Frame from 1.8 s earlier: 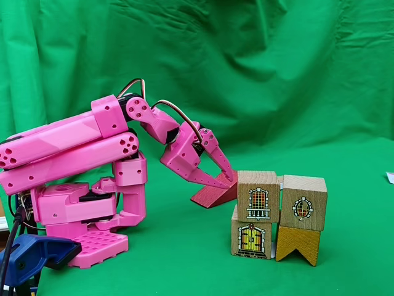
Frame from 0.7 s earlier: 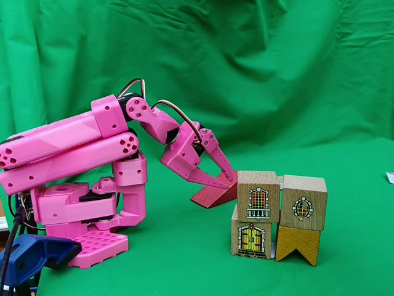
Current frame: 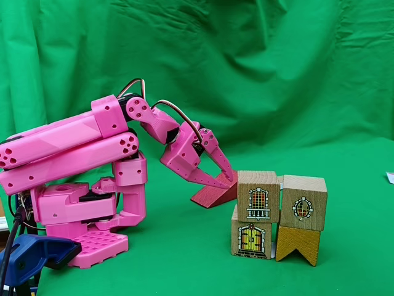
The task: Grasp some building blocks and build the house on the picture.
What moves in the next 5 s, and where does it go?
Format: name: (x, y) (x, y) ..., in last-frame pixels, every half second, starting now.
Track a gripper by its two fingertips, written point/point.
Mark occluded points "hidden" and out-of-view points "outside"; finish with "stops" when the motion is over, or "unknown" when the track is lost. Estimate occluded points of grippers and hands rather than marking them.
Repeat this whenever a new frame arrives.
pink robot gripper: (228, 187)/(232, 181) (230, 176)/(234, 169) (233, 166)/(236, 160) (236, 162)/(238, 155) (236, 151)/(236, 147) (234, 146)/(230, 145) (227, 157)/(219, 157) (221, 159)/(213, 159) (220, 163)/(203, 163) (224, 169)/(199, 168) (228, 178)/(201, 175)

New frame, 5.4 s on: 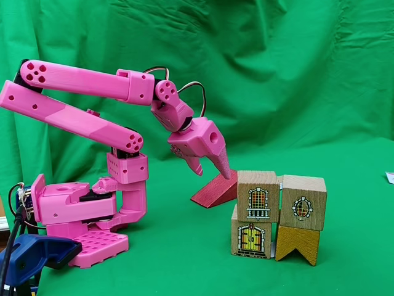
pink robot gripper: (228, 179)/(201, 175) (228, 179)/(191, 171) (237, 166)/(199, 159) (241, 169)/(203, 163) (243, 177)/(206, 172) (245, 185)/(208, 180) (246, 186)/(209, 182) (246, 186)/(209, 182) (246, 186)/(209, 183) (245, 186)/(212, 184) (245, 186)/(215, 185)

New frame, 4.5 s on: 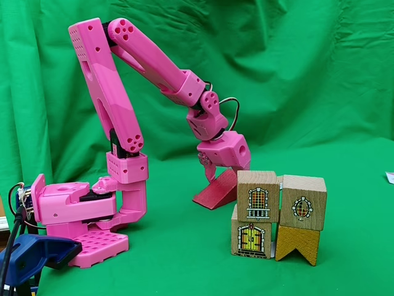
red wooden wedge block: (221, 189) (224, 190) (227, 191) (228, 191) (238, 174) (252, 142) (266, 114) (265, 111) (275, 110) (287, 109) (283, 99)
pink robot gripper: (245, 186)/(212, 184) (245, 186)/(215, 185) (245, 186)/(219, 185) (245, 186)/(219, 186) (253, 171)/(227, 169) (267, 138)/(241, 139) (280, 109)/(255, 113) (279, 109)/(255, 106) (287, 109)/(267, 103) (300, 109)/(282, 102) (295, 99)/(281, 91)

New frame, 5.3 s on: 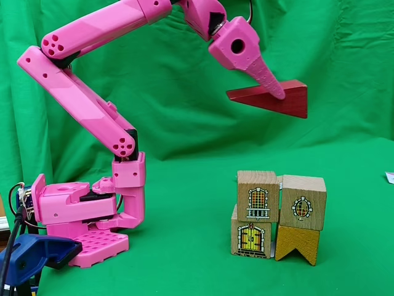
red wooden wedge block: (273, 99) (268, 128) (272, 130) (291, 140) (292, 136) (285, 144) (289, 144) (289, 151) (289, 158) (289, 163) (289, 169)
pink robot gripper: (283, 98)/(272, 89) (275, 128)/(272, 111) (280, 132)/(279, 114) (299, 142)/(296, 123) (300, 138)/(297, 117) (291, 147)/(291, 125) (295, 148)/(294, 126) (295, 155)/(295, 132) (295, 152)/(294, 130) (295, 136)/(291, 116) (294, 119)/(289, 102)

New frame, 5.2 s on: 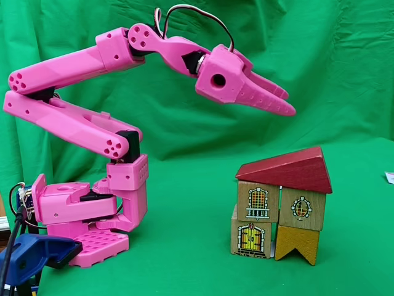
pink robot gripper: (294, 113)/(288, 96) (283, 115)/(276, 103) (268, 101)/(263, 98) (267, 101)/(262, 98) (261, 106)/(257, 103) (256, 111)/(252, 109) (247, 120)/(243, 117) (242, 133)/(239, 127) (238, 141)/(236, 135) (234, 149)/(232, 143) (231, 152)/(231, 145)

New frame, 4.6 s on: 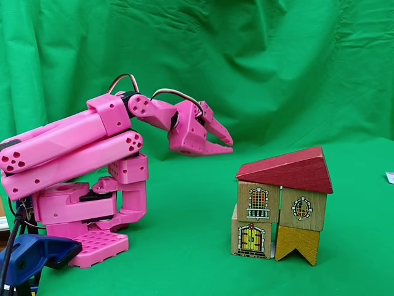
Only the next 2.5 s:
pink robot gripper: (233, 150)/(231, 144) (231, 152)/(231, 145) (231, 152)/(231, 146) (231, 152)/(231, 146) (227, 160)/(228, 153) (223, 167)/(225, 160)

